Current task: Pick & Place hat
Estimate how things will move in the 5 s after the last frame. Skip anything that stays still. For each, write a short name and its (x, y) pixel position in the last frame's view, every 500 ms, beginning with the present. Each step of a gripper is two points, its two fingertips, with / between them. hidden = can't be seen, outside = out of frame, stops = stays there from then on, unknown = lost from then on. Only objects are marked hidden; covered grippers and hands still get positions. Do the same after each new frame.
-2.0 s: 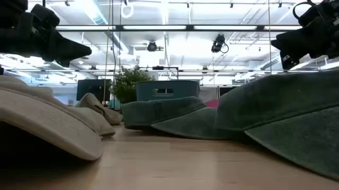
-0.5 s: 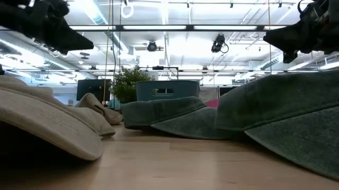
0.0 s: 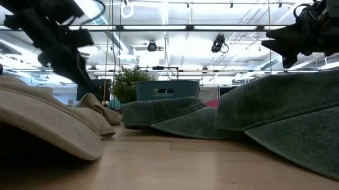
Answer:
tan visor hat: (94, 110) (95, 111) (113, 87) (141, 78) (168, 70) hidden hidden hidden hidden hidden hidden
dark green visor hat: hidden hidden (48, 108) (46, 111) (43, 113) stops
robot's left gripper: (92, 90)/(88, 91) (92, 105)/(90, 108) (120, 64)/(120, 64) (149, 18)/(149, 18) (170, 54)/(170, 54) (168, 85)/(172, 85) (166, 40)/(171, 40) (148, 20)/(150, 15) (145, 20)/(149, 16) (143, 22)/(147, 18) (138, 26)/(142, 22)
robot's right gripper: (266, 35)/(261, 44) (265, 47)/(261, 55) (265, 47)/(261, 55) (265, 46)/(261, 53) (265, 47)/(261, 54) (265, 47)/(261, 55) (265, 43)/(260, 50) (272, 30)/(265, 40) (330, 41)/(319, 57) outside outside

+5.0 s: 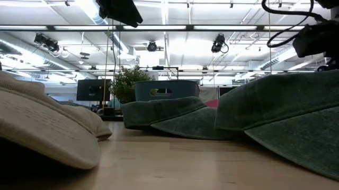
tan visor hat: hidden (289, 35) (203, 26) (177, 75) (170, 89) (167, 95) stops
dark green visor hat: (290, 119) (282, 121) stops
robot's left gripper: (138, 26)/(142, 22) (137, 26)/(141, 21) (137, 26)/(141, 21) (137, 26)/(142, 21) (137, 26)/(141, 22) (137, 27)/(141, 22) (110, 26)/(108, 11) (51, 26)/outside outside outside outside
robot's right gripper: outside (278, 2)/(278, 2) (202, 9)/(202, 9) (175, 65)/(175, 65) (175, 86)/(175, 86) (177, 86)/(178, 83) (179, 62)/(179, 59) (181, 57)/(180, 54) stops

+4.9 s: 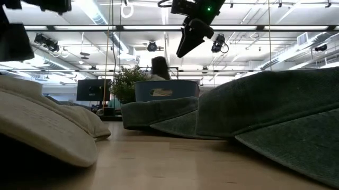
tan visor hat: (46, 122) (48, 127) (50, 117) (97, 56) (152, 50) (167, 75) (166, 82) stops
robot's left gripper: outside outside outside (89, 25)/(89, 25) (154, 35)/(154, 35) (161, 71)/(161, 71) (163, 87)/(162, 87) (166, 61)/(161, 64) (138, 22)/(138, 18) (130, 52)/(129, 50) (134, 51)/(135, 49)
robot's right gripper: (179, 56)/(178, 54) (178, 56)/(177, 54) (179, 56)/(177, 54) (206, 36)/(203, 35) (234, 25)/(231, 27) (234, 27)/(231, 28) (234, 27)/(230, 28) (234, 27)/(230, 28) (238, 21)/(232, 25) (225, 42)/(208, 44) (205, 97)/(189, 96)

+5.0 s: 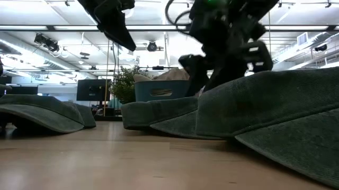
dark green visor hat: (179, 118) (193, 89) (207, 59) (220, 54) (231, 85) hidden hidden hidden hidden hidden (236, 107)
dark green visor hat: (282, 121) (282, 121) (282, 121) (282, 121) (282, 121) (282, 121) (282, 121) (282, 121) (282, 121) (282, 110) (278, 79)
robot's right gripper: (205, 97)/(189, 96) (203, 112)/(194, 112) (192, 63)/(192, 63) (235, 41)/(234, 41) (229, 79)/(229, 78) (233, 104)/(233, 103) (236, 95)/(233, 91) (275, 44)/(256, 53) outside outside outside

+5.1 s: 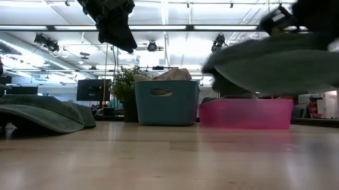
dark green visor hat: (273, 65) (237, 60) (237, 90) (230, 96) stops
dark green visor hat: (43, 113) (43, 113) (43, 113) (43, 113) (43, 113) (43, 113) (46, 116) (58, 111) (118, 85) (148, 95) (158, 96)
robot's left gripper: (132, 53)/(136, 48) (136, 58)/(140, 54) (138, 58)/(141, 54) (135, 56)/(137, 51) (78, 74)/(80, 69) (45, 78)/(45, 74) (33, 103)/(29, 105) (48, 102)/(48, 102) (126, 61)/(126, 61) (138, 86)/(138, 86) (157, 71)/(157, 71)
robot's right gripper: (321, 49)/(319, 50) (246, 55)/(246, 55) (242, 81)/(242, 81) (239, 102)/(238, 100) (251, 89)/(243, 84) (234, 52)/(223, 56) (235, 37)/(221, 42) (227, 28)/(215, 35) (196, 23)/(183, 29) (163, 40)/(156, 40) (178, 68)/(170, 72)

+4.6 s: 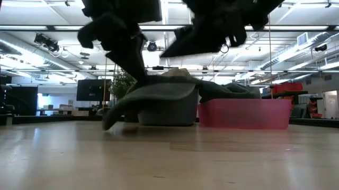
dark green visor hat: (151, 99) (159, 96) (167, 93) (175, 93) (198, 86) (228, 65) (236, 63) (231, 78) (233, 83) (236, 84) (237, 83)
robot's left gripper: (144, 83)/(144, 83) (158, 72)/(158, 72) (159, 77)/(159, 77) (165, 73)/(165, 74) (165, 71)/(168, 73) (163, 60)/(167, 60) (162, 58)/(165, 58) (161, 59)/(164, 59) (160, 60)/(163, 60) (153, 53)/(156, 52) (135, 12)/(138, 7)
robot's right gripper: (169, 54)/(161, 54) (179, 67)/(172, 73) (179, 65)/(172, 73) (182, 76)/(179, 79) (205, 83)/(205, 83) (242, 41)/(242, 41) (248, 64)/(248, 64) (245, 81)/(245, 81) (258, 89)/(258, 89) (266, 91)/(258, 89) (252, 36)/(245, 38)

